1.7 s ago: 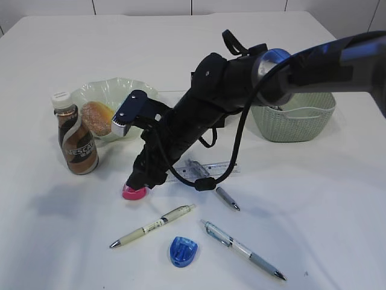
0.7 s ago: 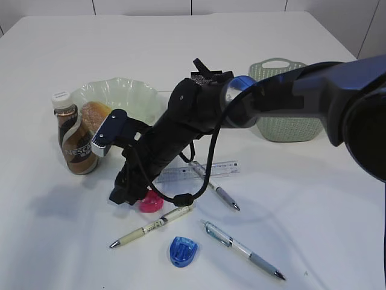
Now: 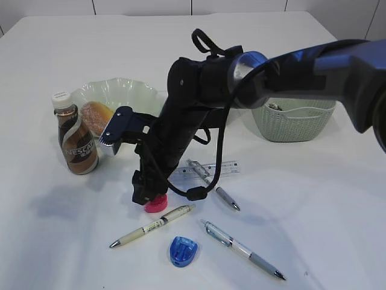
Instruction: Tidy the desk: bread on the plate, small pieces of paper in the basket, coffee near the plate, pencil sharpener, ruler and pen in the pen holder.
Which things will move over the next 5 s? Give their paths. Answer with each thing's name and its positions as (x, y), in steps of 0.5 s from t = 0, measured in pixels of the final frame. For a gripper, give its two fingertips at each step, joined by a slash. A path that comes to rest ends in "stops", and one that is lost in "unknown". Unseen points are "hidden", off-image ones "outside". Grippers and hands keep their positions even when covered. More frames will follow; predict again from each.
robot's right gripper: (137, 202)/(144, 178) (147, 208)/(152, 185) (149, 209)/(153, 185) (146, 209)/(151, 186) (142, 214)/(147, 189) (145, 211)/(149, 186) (146, 214)/(150, 189) (145, 212)/(149, 188) (146, 211)/(150, 188) (148, 216)/(151, 194) (149, 215)/(151, 197)

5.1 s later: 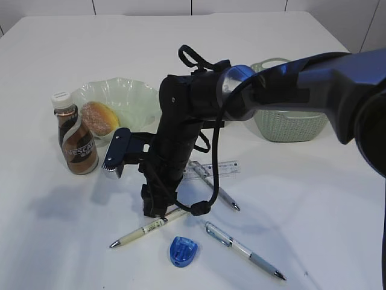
pink pencil sharpener: hidden hidden hidden hidden hidden (164, 53) (196, 24) (197, 52) (200, 56) (202, 51) hidden
robot's right gripper: (149, 214)/(151, 198) (148, 214)/(151, 198) (130, 192)/(134, 176) (83, 131)/(91, 116) (100, 96)/(112, 85) (152, 53)/(163, 46) (185, 21)/(197, 15) (187, 51)/(199, 45) (191, 55)/(203, 49) (194, 49)/(206, 43) (197, 70)/(208, 63)

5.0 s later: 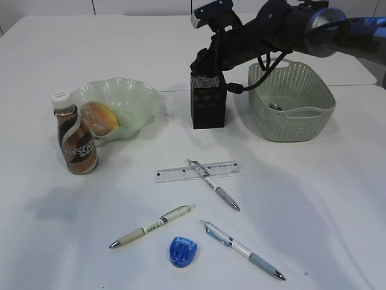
robot's left gripper: outside outside outside outside outside outside outside outside outside outside (22, 161)/(41, 158)
robot's right gripper: (197, 70)/(208, 63) (208, 70)/(219, 64) (204, 73)/(215, 67) (201, 72)/(212, 66) (199, 70)/(211, 64) (196, 70)/(211, 63) (191, 54)/(206, 47) (200, 65)/(212, 57) (215, 68)/(228, 59) (205, 100)/(219, 85) (251, 71)/(272, 65)

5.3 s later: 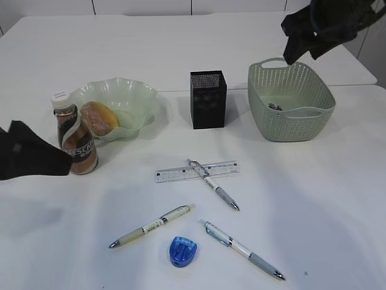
robot's left gripper: (57, 166)/(75, 168) (117, 196)/(135, 206) (59, 227)/(70, 253) (60, 152)/(81, 167) (132, 204)/(152, 223) (160, 226)/(181, 244) (172, 232)/(193, 249) (176, 233)/(203, 247) (171, 249)/(199, 260) (182, 236)/(209, 245) (177, 234)/(204, 242)
robot's right gripper: (286, 60)/(309, 55) (317, 54)/(341, 52) (318, 54)/(342, 52) (319, 59)/(343, 56) (325, 64)/(349, 61) (350, 69)/(374, 68) (349, 72)/(373, 72) (346, 72)/(370, 72) (346, 72)/(370, 72) (347, 75)/(371, 75) (346, 75)/(370, 75)

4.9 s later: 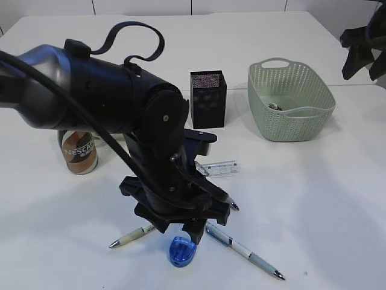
blue pencil sharpener: (183, 251) (183, 251) (183, 251) (183, 251) (183, 251) (183, 251) (182, 251) (182, 251) (183, 240) (196, 190) (217, 137)
robot's left gripper: (178, 233)/(206, 242) (181, 248)/(209, 260) (176, 253)/(202, 265) (183, 248)/(209, 259) (182, 243)/(208, 255) (180, 246)/(206, 258) (181, 246)/(206, 258) (183, 248)/(204, 258) (185, 249)/(203, 257) (200, 183)/(218, 191) (222, 124)/(240, 131)
robot's right gripper: (347, 75)/(371, 75) (342, 74)/(366, 75) (339, 73)/(362, 75) (337, 72)/(360, 74) (336, 72)/(359, 74) (335, 71)/(358, 74) stops

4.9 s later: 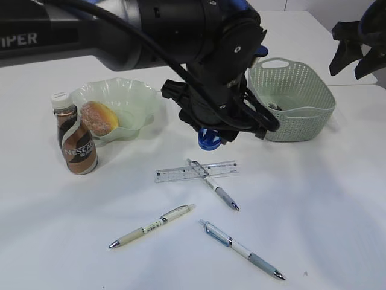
blue pencil sharpener: (209, 137) (239, 139) (248, 149) (197, 109) (204, 76) (214, 61) (229, 70) (244, 79) (234, 68) (219, 54) (210, 45)
robot's left gripper: (214, 130)/(233, 138) (244, 134)/(263, 140) (252, 141)/(271, 150) (203, 104)/(218, 109) (205, 70)/(220, 74) (218, 47)/(233, 50) (219, 58)/(234, 59) (251, 74)/(267, 72) (228, 33)/(241, 29) (218, 25)/(230, 22) (217, 35)/(227, 32)

